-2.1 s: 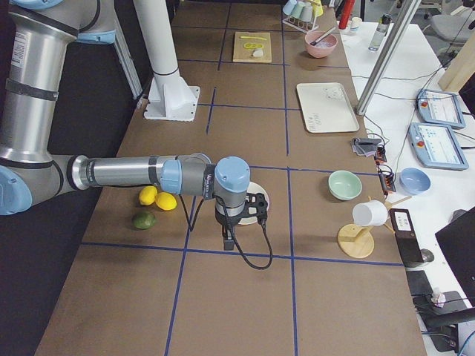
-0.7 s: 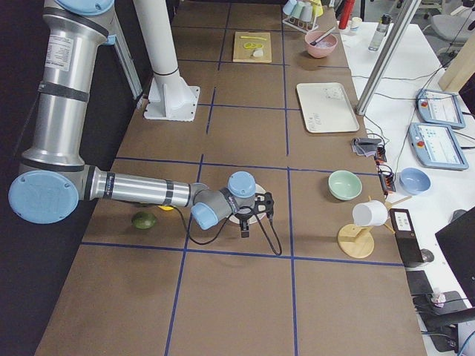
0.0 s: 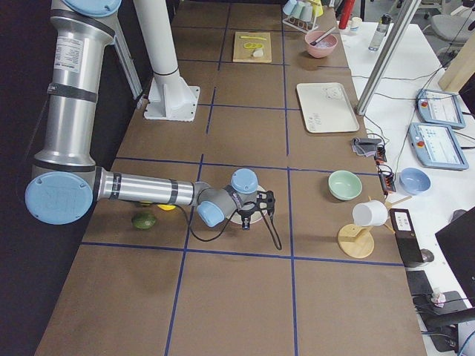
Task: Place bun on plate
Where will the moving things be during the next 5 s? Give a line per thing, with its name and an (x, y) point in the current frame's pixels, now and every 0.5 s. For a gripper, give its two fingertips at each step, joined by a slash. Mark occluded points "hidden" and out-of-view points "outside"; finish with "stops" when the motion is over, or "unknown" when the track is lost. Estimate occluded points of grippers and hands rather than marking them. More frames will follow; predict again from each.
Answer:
cream round plate: (246, 202) (247, 194) (248, 177) (251, 146) (252, 126) (254, 106) (255, 100) stops
robot's left gripper: outside/(254, 0) outside/(254, 0) outside/(254, 0) outside/(253, 0) outside/(253, 0) outside/(253, 1) outside/(253, 1) outside/(253, 2) outside/(253, 5) (259, 0)/(258, 7) (266, 0)/(265, 6)
robot's right gripper: (247, 214)/(247, 226) (248, 216)/(248, 217) (249, 199)/(249, 200) (260, 161)/(260, 162) (260, 126)/(260, 127) (256, 115)/(256, 115) (257, 111)/(258, 115) (264, 107)/(263, 122) (271, 129)/(272, 146) (272, 172)/(278, 190) (275, 214)/(284, 236)

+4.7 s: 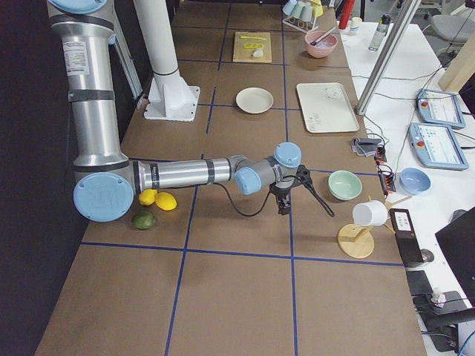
small white bun: (258, 53) (258, 53) (258, 53) (258, 53) (258, 53) (258, 53) (258, 53) (259, 53) (257, 67) (255, 80) (256, 87)
robot's left gripper: (262, 0)/(261, 7) (270, 0)/(268, 6) (273, 6)/(269, 12) (267, 27)/(265, 33) (262, 41)/(263, 48) (258, 48)/(258, 56) (256, 52)/(257, 57) (258, 55)/(258, 56) (260, 68)/(260, 69) (254, 83)/(255, 84) (256, 98)/(258, 100)
robot's right gripper: (273, 193)/(281, 213) (276, 223)/(283, 247) (266, 223)/(270, 248) (262, 224)/(265, 249) (260, 225)/(264, 250) stops

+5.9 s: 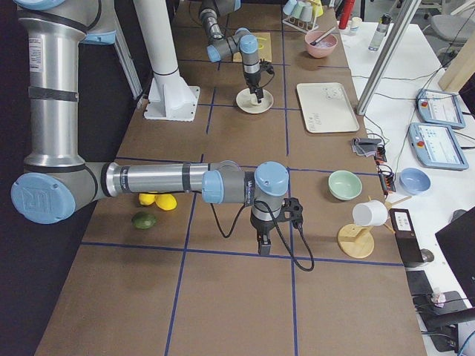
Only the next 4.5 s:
robot's left gripper: (253, 94)/(260, 103) (250, 79)/(254, 88) (258, 44)/(256, 54) (267, 15)/(263, 24) outside/(265, 6) outside/(261, 0) outside outside stops

